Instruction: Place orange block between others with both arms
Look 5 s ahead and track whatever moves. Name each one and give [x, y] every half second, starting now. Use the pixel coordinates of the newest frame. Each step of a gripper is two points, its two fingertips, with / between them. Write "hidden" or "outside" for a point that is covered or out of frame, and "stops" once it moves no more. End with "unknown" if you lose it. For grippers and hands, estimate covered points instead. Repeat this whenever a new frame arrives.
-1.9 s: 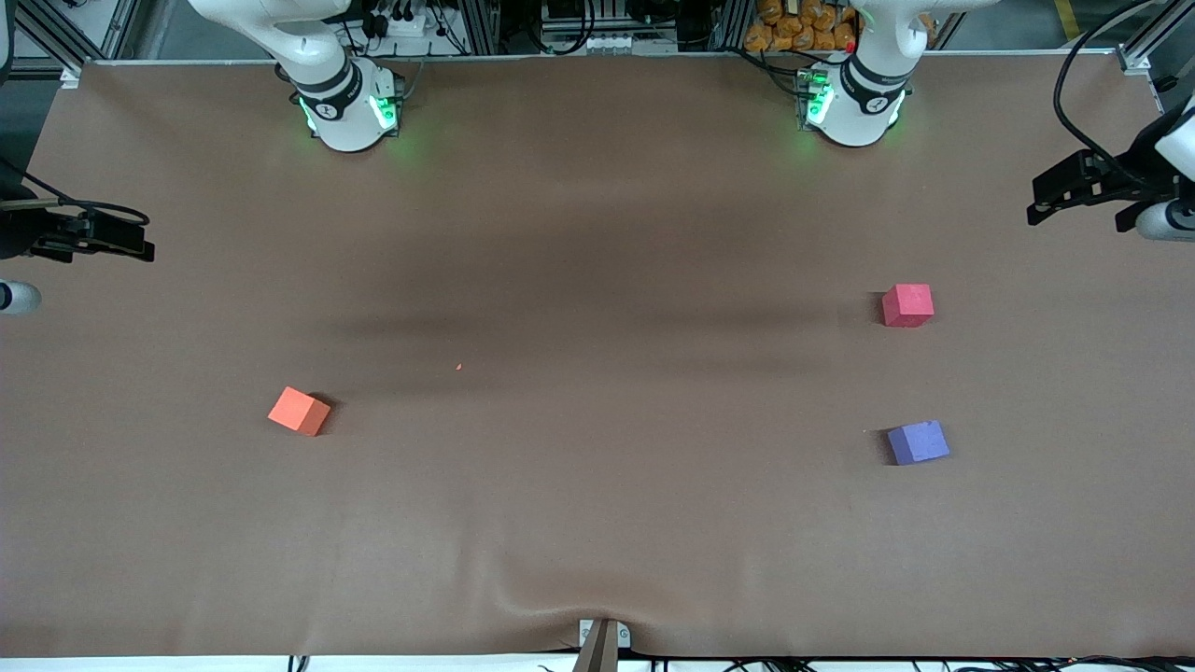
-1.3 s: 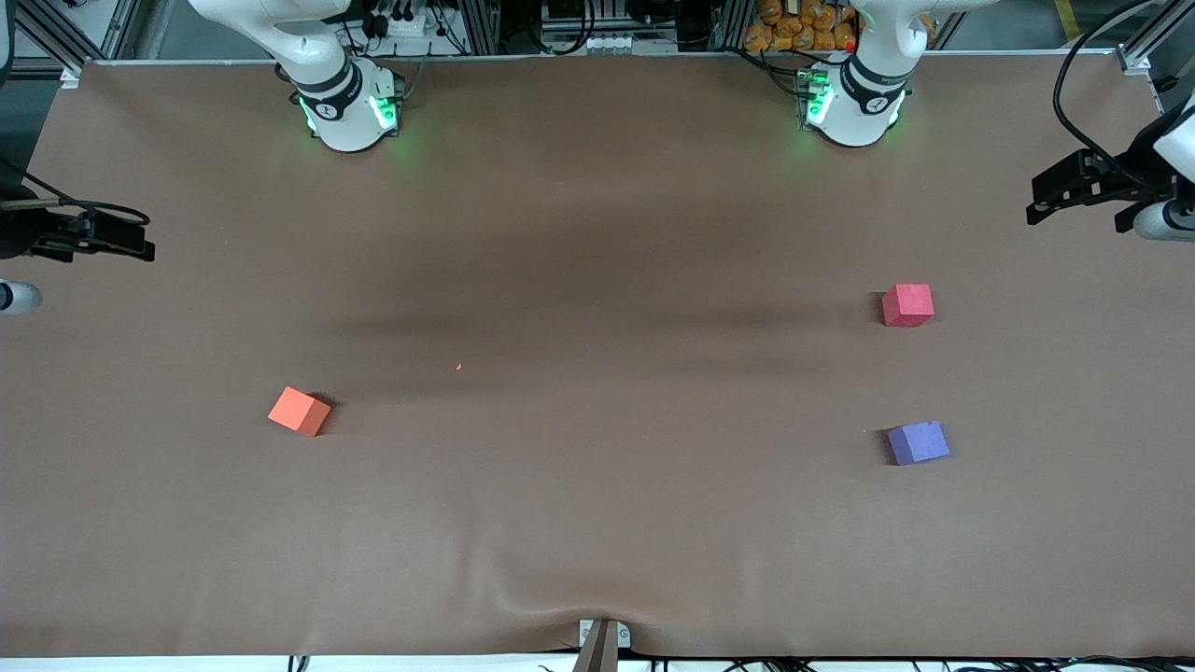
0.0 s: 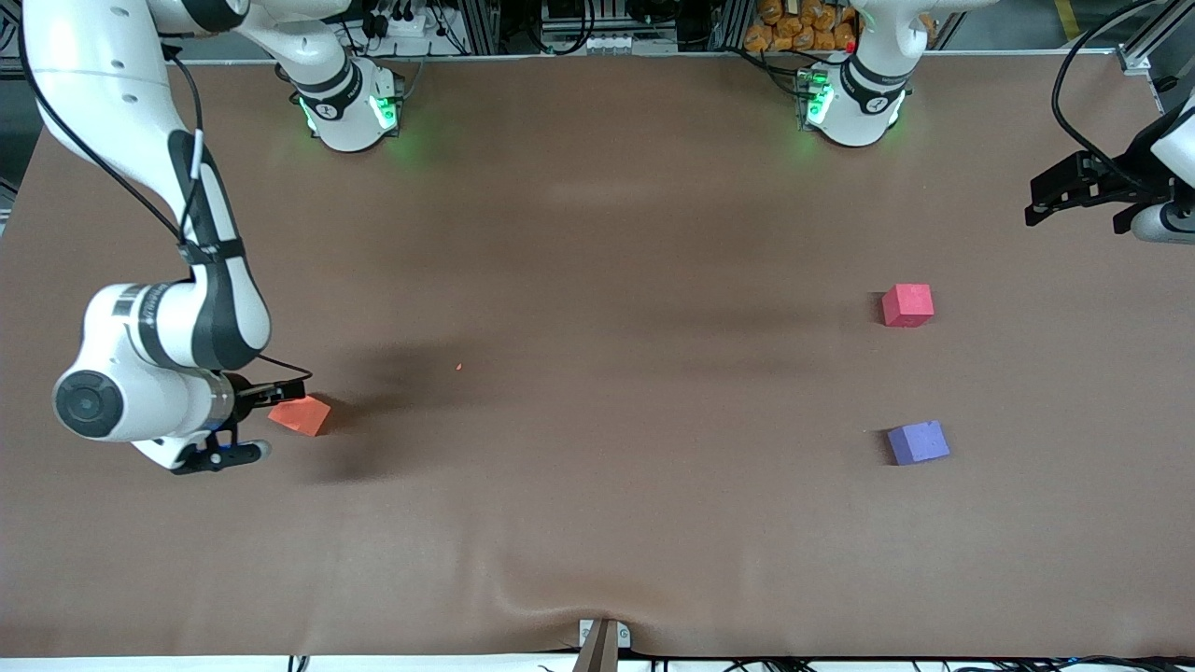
orange block: [299, 413] [299, 413] [299, 413] [302, 415] [307, 419] [312, 422] [391, 419] [532, 363] [557, 360] [563, 365] [567, 371]
robot's left gripper: [1030, 220]/[1111, 226] [1030, 220]/[1110, 226] [1030, 220]/[1110, 226] [1034, 221]/[1115, 226] [1036, 221]/[1117, 226] [1036, 221]/[1117, 226] [1036, 221]/[1117, 226] [1036, 221]/[1117, 226] [1027, 222]/[1104, 229] [928, 220]/[1001, 239] [833, 227]/[898, 255]
robot's right gripper: [244, 402]/[297, 393] [277, 415]/[323, 390] [279, 428]/[322, 395] [272, 438]/[310, 399] [280, 430]/[315, 392] [289, 427]/[311, 403] [375, 426]/[397, 407] [515, 366]/[540, 358] [547, 357]/[574, 352] [531, 360]/[577, 353] [506, 369]/[552, 364]

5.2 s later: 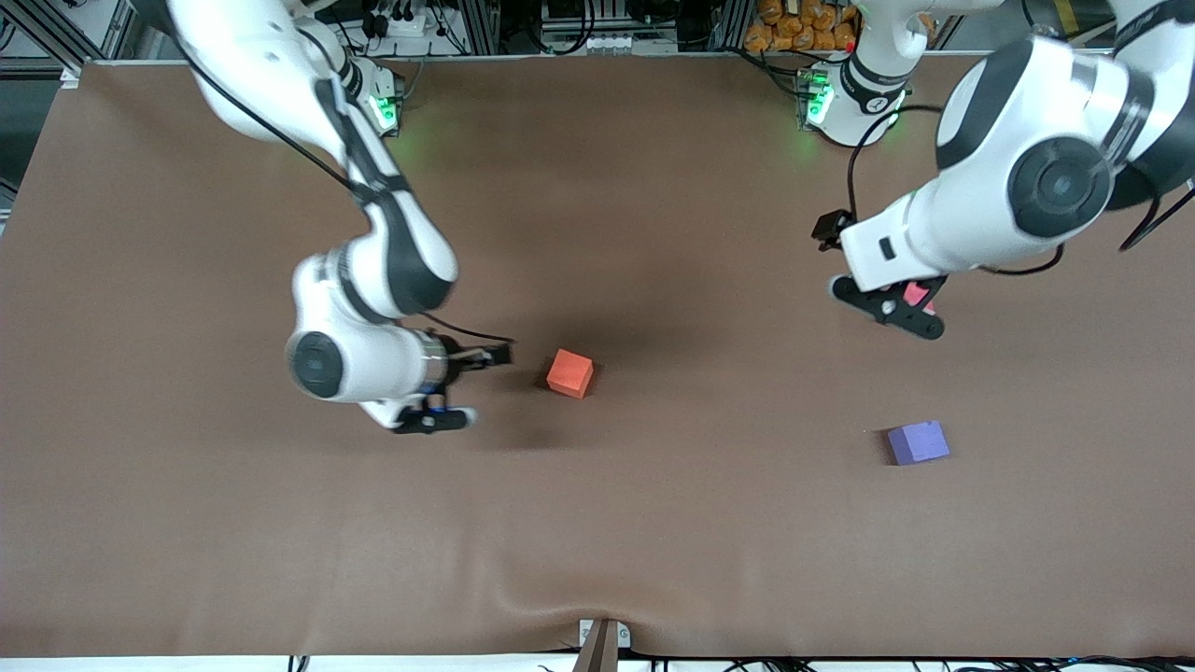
robot's left gripper: [823, 246]/[884, 273] [721, 295]/[773, 329] [634, 317]/[677, 353] [582, 296]/[623, 329] [547, 304]/[588, 333] [549, 322]/[589, 351] [548, 327]/[586, 357] [560, 347]/[601, 376] [556, 344]/[600, 365] [560, 346]/[604, 365] [552, 353]/[597, 373]
robot's right gripper: [457, 362]/[505, 356] [290, 321]/[353, 314] [165, 294]/[229, 298] [104, 287]/[174, 286] [85, 272]/[156, 271] [90, 267]/[161, 265] [93, 270]/[164, 269] [94, 273]/[166, 272] [91, 273]/[162, 272] [78, 273]/[151, 273] [69, 274]/[143, 274]

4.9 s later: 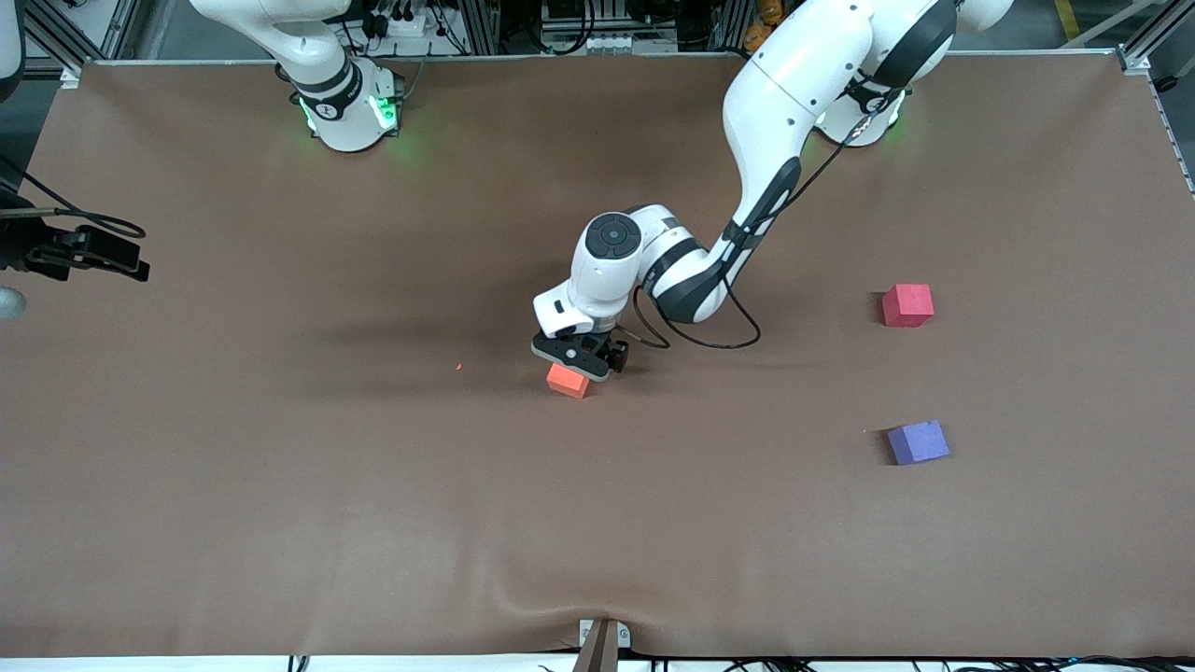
orange block: [570, 373] [570, 375] [570, 375] [568, 381] [583, 389] [629, 393] [738, 380] [835, 371] [885, 371] [901, 371] [914, 373]
robot's left gripper: [555, 350]/[599, 370] [555, 367]/[600, 386] [552, 364]/[596, 384] [552, 371]/[579, 384] [571, 388]/[595, 403] [605, 392]/[631, 407] [723, 397]/[755, 412] [814, 363]/[851, 373] [860, 358]/[897, 364] [887, 362]/[922, 365] [915, 369]/[949, 369]
robot's right gripper: [70, 274]/[144, 274] [61, 273]/[136, 274] [54, 273]/[129, 273] [41, 271]/[119, 272] [42, 271]/[120, 271] [43, 270]/[120, 271] [42, 270]/[119, 271] [40, 270]/[117, 271] [40, 270]/[117, 271] [46, 267]/[124, 267] [73, 250]/[148, 249]

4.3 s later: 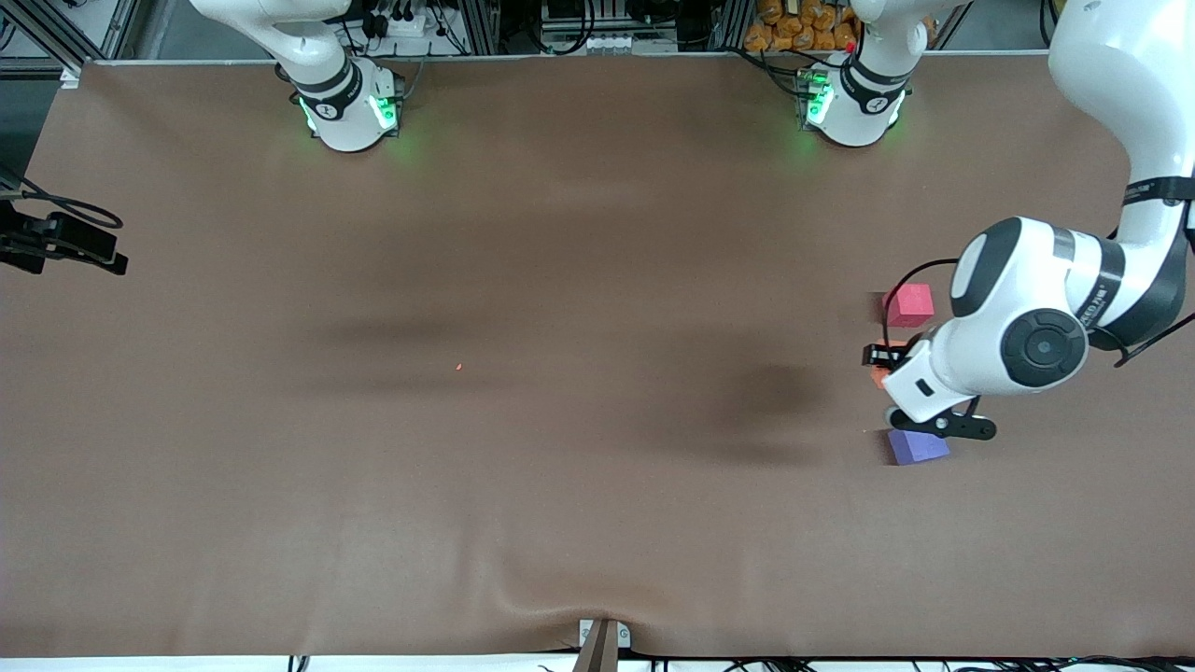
orange block: [896, 370] [909, 372] [923, 375] [931, 377] [924, 379] [917, 382] [917, 383] [918, 384] [919, 385] [917, 379] [916, 373]
robot's left gripper: [878, 361]/[913, 365] [902, 366]/[937, 368] [929, 381]/[962, 379] [917, 376]/[947, 373] [910, 377]/[940, 374] [902, 381]/[931, 379] [896, 384]/[925, 382] [907, 384]/[935, 382] [903, 384]/[931, 382] [896, 387]/[940, 383] [895, 387]/[942, 383]
robot's right gripper: [45, 267]/[122, 267] [59, 257]/[135, 257] [77, 250]/[152, 247] [78, 251]/[153, 249] [86, 256]/[160, 254] [88, 258]/[162, 255] [79, 256]/[154, 256] [59, 250]/[135, 253] [59, 250]/[135, 253] [67, 251]/[142, 252] [74, 251]/[148, 252]

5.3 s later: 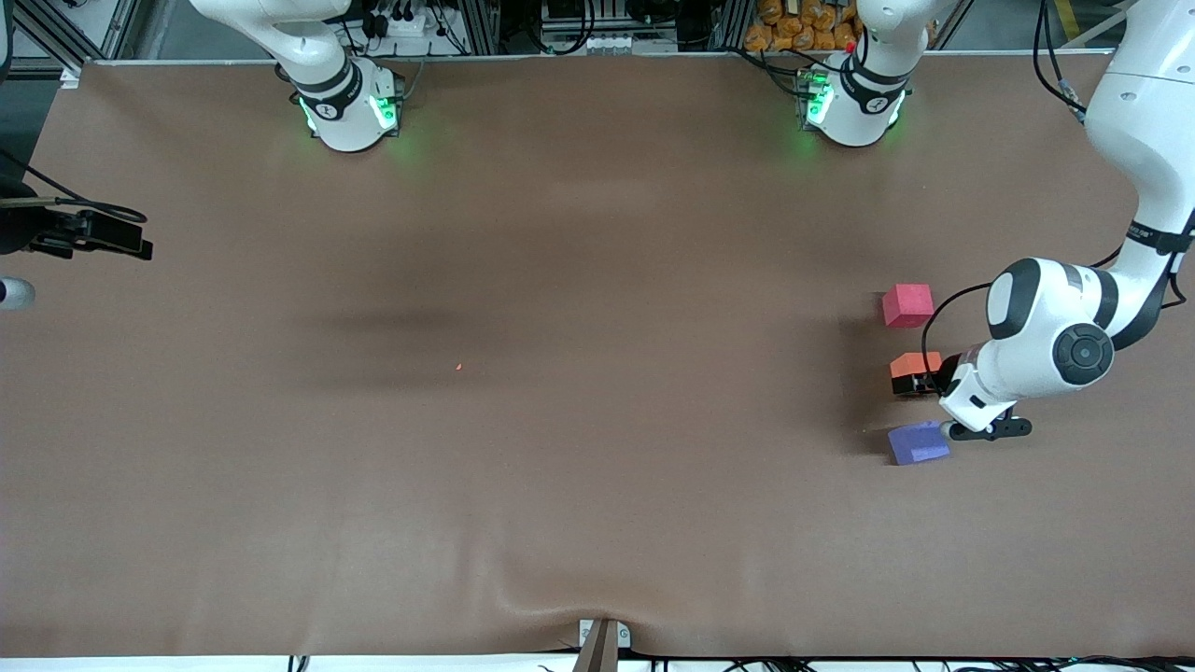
robot's left gripper: [899, 389]/[946, 385] [909, 385]/[960, 381] [918, 366]/[973, 362] [916, 337]/[985, 337] [926, 335]/[996, 335] [924, 336]/[994, 336] [943, 318]/[1016, 324] [965, 292]/[1040, 295] [1000, 264]/[1076, 269] [1006, 241]/[1083, 244] [974, 240]/[1051, 247]

